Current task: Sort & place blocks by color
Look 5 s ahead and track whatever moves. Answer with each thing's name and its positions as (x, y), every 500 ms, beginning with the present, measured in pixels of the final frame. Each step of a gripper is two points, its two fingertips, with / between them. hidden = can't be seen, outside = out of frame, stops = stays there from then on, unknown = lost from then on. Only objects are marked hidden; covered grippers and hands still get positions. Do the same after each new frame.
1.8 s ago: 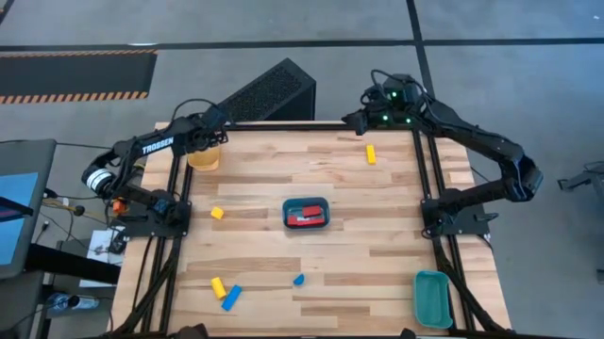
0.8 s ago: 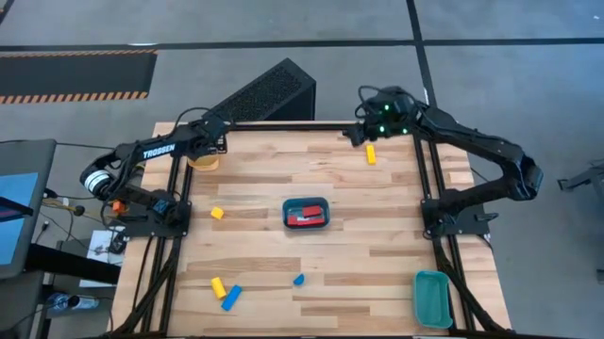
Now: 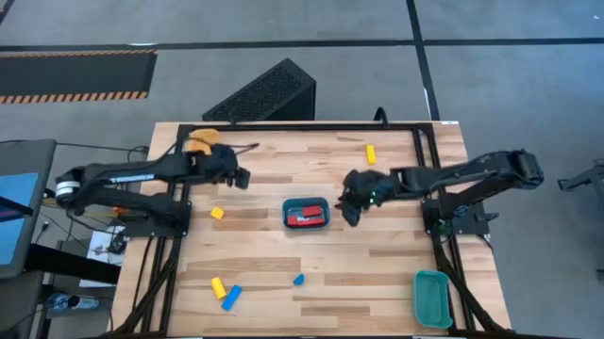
blue half-round block: (299, 280) (299, 280) hidden hidden hidden (280, 216) (285, 207) (286, 202) (281, 190) (277, 178) (268, 173)
robot's left gripper: (230, 166)/(246, 173) (258, 197)/(264, 212) (254, 235)/(254, 255) (253, 244)/(252, 264) (255, 239)/(257, 258) (277, 220)/(282, 233) (280, 201)/(286, 208) (287, 201)/(288, 208) (285, 189)/(285, 193) (284, 177)/(285, 181) (282, 177)/(282, 180)
robot's right gripper: (334, 208)/(337, 200) (313, 261)/(311, 248) (295, 288)/(292, 273) (300, 288)/(298, 275) (290, 276)/(290, 271) (283, 222)/(284, 216) (287, 208)/(289, 203) (284, 205)/(286, 200) (280, 194)/(282, 189) (277, 186)/(279, 180) (276, 186)/(278, 180)

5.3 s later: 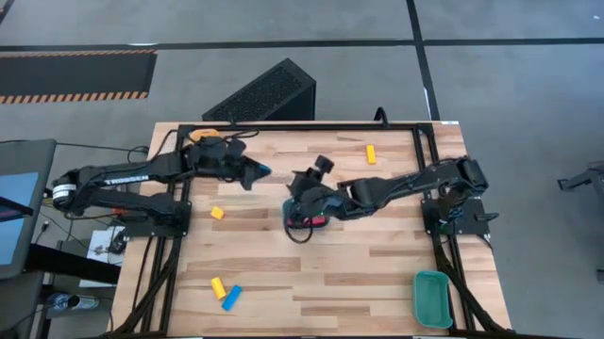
blue half-round block: (263, 169) hidden hidden hidden hidden hidden (226, 152) (227, 153) hidden hidden hidden
robot's left gripper: (267, 167)/(269, 170) (235, 152)/(240, 153) (210, 152)/(219, 152) (210, 151)/(222, 152) (226, 148)/(236, 152) (228, 144)/(235, 152) (224, 148)/(231, 155) (225, 152)/(229, 156) (231, 143)/(235, 147) (209, 138)/(216, 142) (202, 150)/(212, 154)
robot's right gripper: (287, 182)/(294, 170) (324, 158)/(333, 147) (343, 168)/(351, 159) (342, 183)/(349, 175) (335, 181)/(341, 173) (337, 176)/(343, 168) (338, 177)/(344, 169) (338, 177)/(344, 169) (336, 184)/(342, 176) (328, 196)/(334, 191) (322, 198)/(327, 194)

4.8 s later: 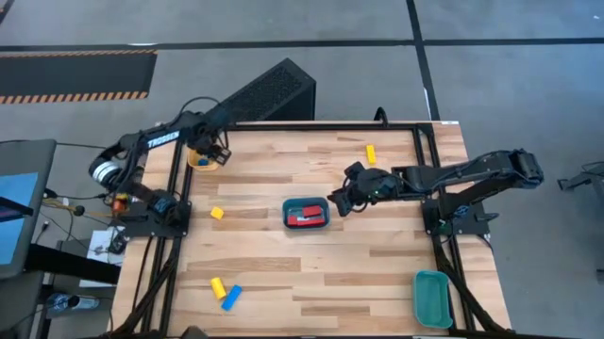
long blue block: (231, 298) (231, 298) (231, 298) (231, 298) (231, 298) (231, 298) (231, 298) (231, 298) (232, 296) (235, 277) (239, 213)
robot's left gripper: (203, 149)/(211, 154) (215, 150)/(224, 154) (227, 180)/(234, 186) (229, 198)/(232, 204) (224, 202)/(226, 208) (215, 206)/(216, 210) (212, 204)/(213, 208) (222, 203)/(224, 207) (227, 215)/(229, 219) (222, 207)/(224, 211) (222, 185)/(227, 193)
robot's right gripper: (326, 197)/(332, 193) (321, 189)/(327, 185) (302, 206)/(307, 200) (277, 227)/(280, 222) (266, 236)/(270, 229) (237, 264)/(237, 253) (237, 298)/(230, 281) (240, 301)/(232, 285) (241, 302)/(234, 290) (252, 289)/(249, 285) (251, 212)/(250, 207)

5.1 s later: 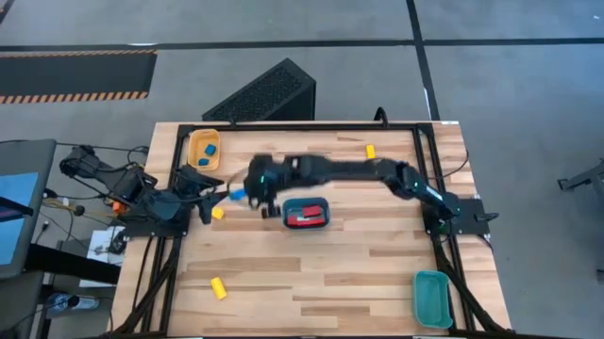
long blue block: (240, 194) (239, 181) (243, 174) hidden hidden hidden hidden (199, 158) hidden hidden hidden
long yellow block: (371, 154) (371, 154) hidden hidden (371, 154) (371, 154) (371, 154) (371, 154) (370, 153) (369, 154) (347, 153)
robot's left gripper: (225, 183)/(230, 191) (237, 175)/(244, 184) (239, 170)/(245, 177) (221, 146)/(225, 148) (197, 141)/(202, 142) (196, 146)/(204, 147) (195, 148)/(205, 150) (192, 148)/(203, 150) (198, 148)/(209, 151) (212, 148)/(222, 152) (254, 145)/(259, 150)
robot's right gripper: (252, 197)/(251, 192) (251, 180)/(250, 175) (252, 176)/(250, 171) (249, 159)/(249, 151) (279, 131)/(284, 122) (309, 150)/(312, 145) (324, 142)/(326, 138) (365, 150)/(370, 147) (369, 154)/(379, 151) (362, 158)/(371, 155) (346, 149)/(350, 148)

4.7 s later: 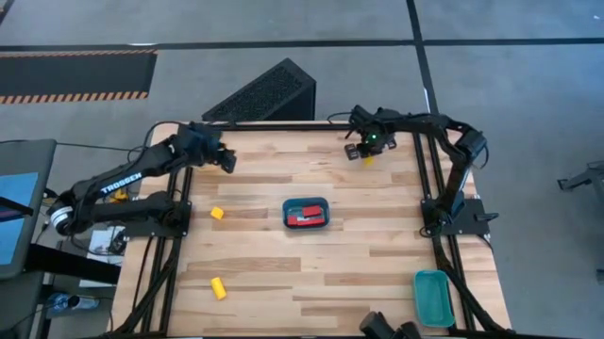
long yellow block: (368, 156) (333, 150) (301, 144) (285, 139) (284, 138) (279, 137) (282, 142) (300, 151) (337, 169) (383, 214) (408, 259)
robot's left gripper: (225, 146)/(234, 151) (267, 145)/(271, 150) (282, 143)/(284, 147) (285, 140)/(287, 145) (286, 139)/(286, 140) (274, 127)/(274, 128) (282, 142)/(281, 143) (292, 155)/(291, 156) (296, 145)/(296, 149) (287, 125)/(290, 127) (290, 125)/(292, 126)
robot's right gripper: (361, 158)/(366, 157) (326, 146)/(329, 143) (297, 152)/(299, 146) (285, 146)/(287, 141) (285, 147)/(287, 140) (294, 148)/(306, 141) (285, 151)/(292, 144) (292, 163)/(293, 161) (338, 174)/(340, 172) (389, 222)/(391, 220) (410, 268)/(412, 266)

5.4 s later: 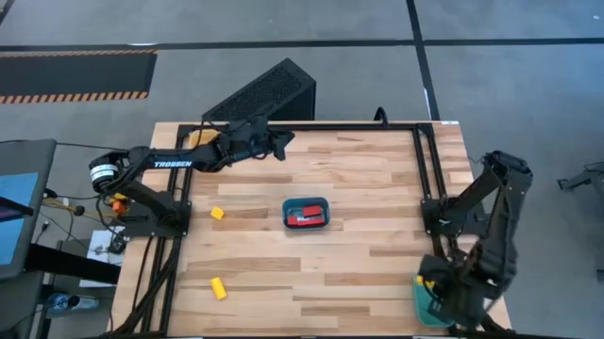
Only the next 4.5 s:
long yellow block: (427, 282) (432, 301) (428, 303) (424, 305) stops
robot's left gripper: (292, 132)/(294, 134) (294, 137)/(297, 140) (299, 132)/(302, 136) (288, 125)/(291, 130) (287, 146)/(288, 153) (272, 179)/(271, 186) (245, 188)/(246, 194) (242, 195)/(244, 200) (228, 208)/(232, 212) (211, 207)/(220, 213)
robot's right gripper: (436, 290)/(437, 287) (445, 311)/(446, 308) (441, 307)/(443, 298) (427, 288)/(433, 277) (347, 221)/(355, 217) (298, 240)/(303, 239) (285, 251)/(290, 249) (292, 274)/(297, 269) (303, 279)/(307, 273) (300, 273)/(304, 267)

